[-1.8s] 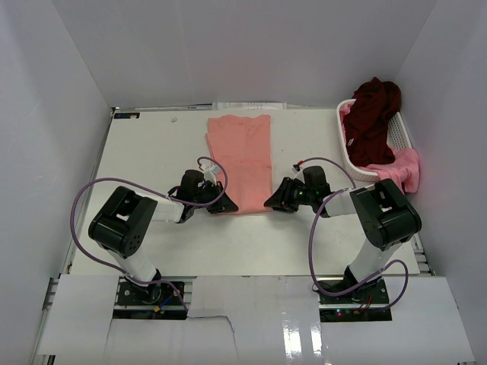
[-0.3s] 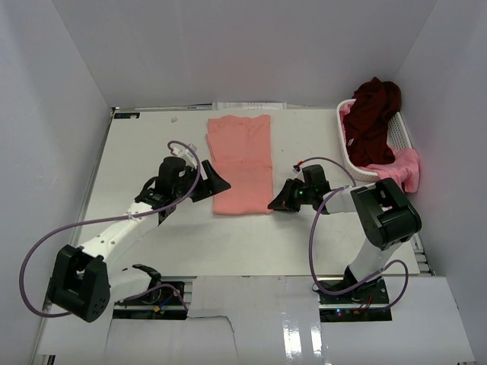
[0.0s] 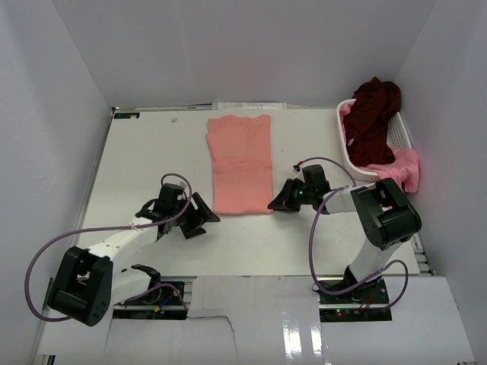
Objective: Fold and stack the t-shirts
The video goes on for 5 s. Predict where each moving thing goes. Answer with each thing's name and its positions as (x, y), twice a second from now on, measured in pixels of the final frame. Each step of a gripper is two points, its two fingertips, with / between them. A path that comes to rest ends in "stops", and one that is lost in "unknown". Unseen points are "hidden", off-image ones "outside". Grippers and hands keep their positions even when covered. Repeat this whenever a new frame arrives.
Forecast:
salmon pink t-shirt: (241, 165) (241, 165) (241, 165) (240, 170) (239, 175) (239, 182) (242, 189) (243, 184) (242, 176) (241, 171) (241, 167)
robot's left gripper: (206, 230)/(219, 219) (217, 226)/(226, 216) (216, 219)/(224, 209) (216, 215)/(220, 209) (216, 213)/(216, 213) (215, 235)/(215, 235) (215, 235)/(215, 235) (218, 215)/(218, 215) (217, 200)/(217, 200) (215, 183)/(215, 183) (216, 163)/(216, 163)
robot's right gripper: (269, 206)/(270, 206) (270, 206)/(270, 206) (269, 206)/(270, 206) (270, 206)/(270, 206) (270, 208)/(270, 208) (272, 223)/(272, 223) (274, 234)/(274, 234) (272, 225)/(272, 225) (266, 205)/(266, 205) (263, 188)/(263, 188) (263, 173)/(263, 173)

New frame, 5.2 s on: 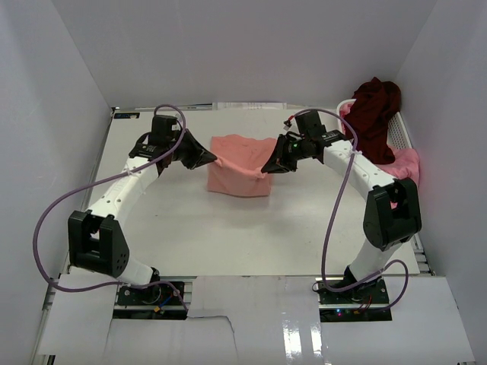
salmon pink t-shirt: (240, 166) (240, 164) (240, 160) (242, 156) (242, 155) (242, 154) (242, 154) (242, 154) (242, 155) (245, 164) (252, 200)
robot's left gripper: (215, 158)/(215, 158) (213, 147)/(213, 147) (216, 140)/(216, 140) (219, 131)/(219, 131) (217, 132)/(217, 132) (204, 132)/(214, 119) (199, 142)/(211, 133) (203, 162)/(216, 154) (212, 160)/(217, 156) (218, 167)/(218, 167) (230, 212)/(230, 212)
robot's right gripper: (263, 171)/(263, 171) (262, 159)/(262, 159) (265, 151)/(265, 151) (268, 141)/(268, 141) (265, 136)/(265, 136) (263, 125)/(270, 133) (268, 131)/(280, 137) (268, 152)/(283, 160) (268, 160)/(271, 162) (269, 175)/(269, 175) (277, 213)/(277, 213)

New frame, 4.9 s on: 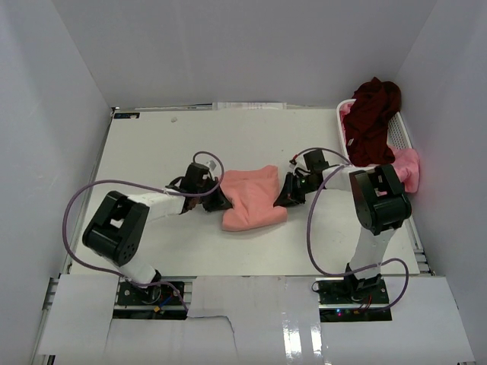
salmon pink t-shirt: (252, 198) (250, 210) stops
robot's left gripper: (231, 205)/(231, 205) (222, 216)/(222, 216) (212, 215)/(222, 211) (206, 198)/(220, 196) (215, 194)/(224, 194) (215, 193)/(226, 193) (216, 195)/(227, 195) (218, 197)/(227, 197) (222, 196)/(224, 196) (225, 187)/(225, 187) (225, 184)/(225, 184)
robot's right gripper: (274, 206)/(274, 206) (281, 216)/(281, 216) (282, 213)/(287, 215) (280, 202)/(288, 201) (274, 191)/(283, 190) (274, 191)/(281, 190) (276, 193)/(277, 193) stops

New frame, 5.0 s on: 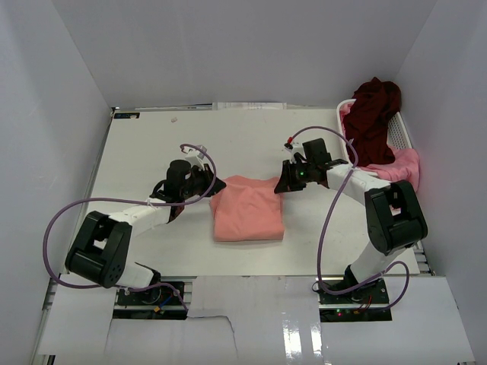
salmon pink t-shirt: (248, 209) (248, 208) (247, 205) (245, 199) (243, 193) stops
robot's left gripper: (225, 184)/(225, 184) (222, 184)/(222, 184) (219, 175)/(219, 175) (220, 178)/(220, 178) (220, 164)/(220, 164) (212, 164)/(226, 161) (208, 142)/(221, 140) (233, 178)/(233, 178) (249, 190)/(249, 190) (256, 195)/(256, 195) (259, 207)/(259, 207)
robot's right gripper: (276, 190)/(276, 190) (275, 186)/(275, 186) (275, 178)/(275, 178) (273, 180)/(273, 180) (273, 174)/(273, 174) (274, 174)/(279, 174) (276, 159)/(283, 159) (259, 172)/(259, 172) (250, 181)/(250, 181) (247, 184)/(247, 184) (246, 183)/(246, 183)

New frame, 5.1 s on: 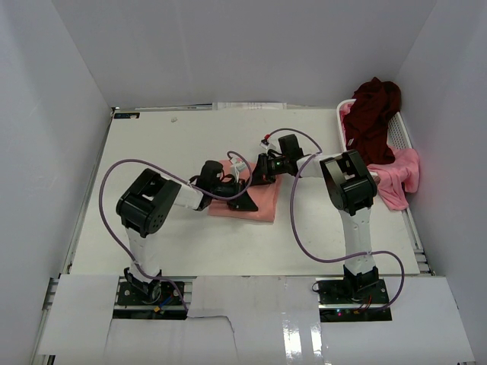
salmon pink t-shirt: (245, 190) (243, 197) (243, 211) (248, 207) (250, 198) stops
robot's left gripper: (258, 209)/(258, 209) (257, 215)/(257, 215) (254, 239)/(254, 239) (262, 227)/(262, 227) (267, 208)/(267, 208) (254, 201)/(254, 201) (241, 224)/(241, 224) (235, 217)/(235, 217) (219, 205)/(229, 202) (207, 189)/(224, 184) (206, 197)/(223, 191)
robot's right gripper: (246, 183)/(246, 183) (246, 184)/(246, 184) (246, 182)/(246, 182) (247, 164)/(247, 164) (273, 171)/(273, 171) (272, 202)/(272, 202) (272, 217)/(272, 217) (273, 224)/(273, 224) (276, 215)/(279, 215) (273, 198)/(282, 199) (274, 196)/(284, 197)

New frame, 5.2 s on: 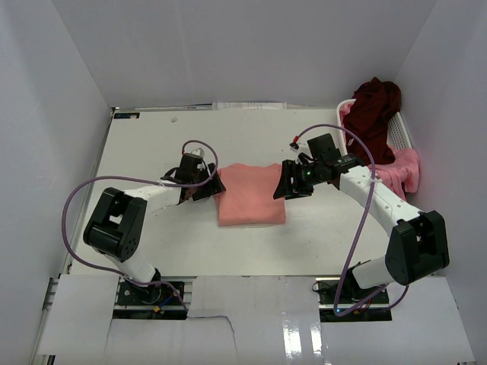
salmon pink t-shirt: (250, 195) (250, 195) (233, 181) (205, 153) (175, 132) (157, 129) (140, 126) stops
robot's left gripper: (210, 194)/(225, 189) (220, 191)/(222, 190) (205, 174)/(205, 174) (180, 142)/(180, 142) (150, 128)/(150, 128) (122, 127)/(122, 127) (97, 130)/(115, 122) (92, 108)/(112, 98) (127, 133)/(151, 123) (150, 163)/(171, 158) (152, 165)/(173, 163)
robot's right gripper: (274, 196)/(285, 197) (274, 197)/(285, 198) (274, 197)/(284, 197) (272, 198)/(282, 198) (272, 205)/(282, 205) (271, 206)/(281, 207) (271, 208)/(280, 208) (272, 209)/(281, 210) (277, 168)/(288, 167) (294, 163)/(307, 162) (299, 162)/(321, 160)

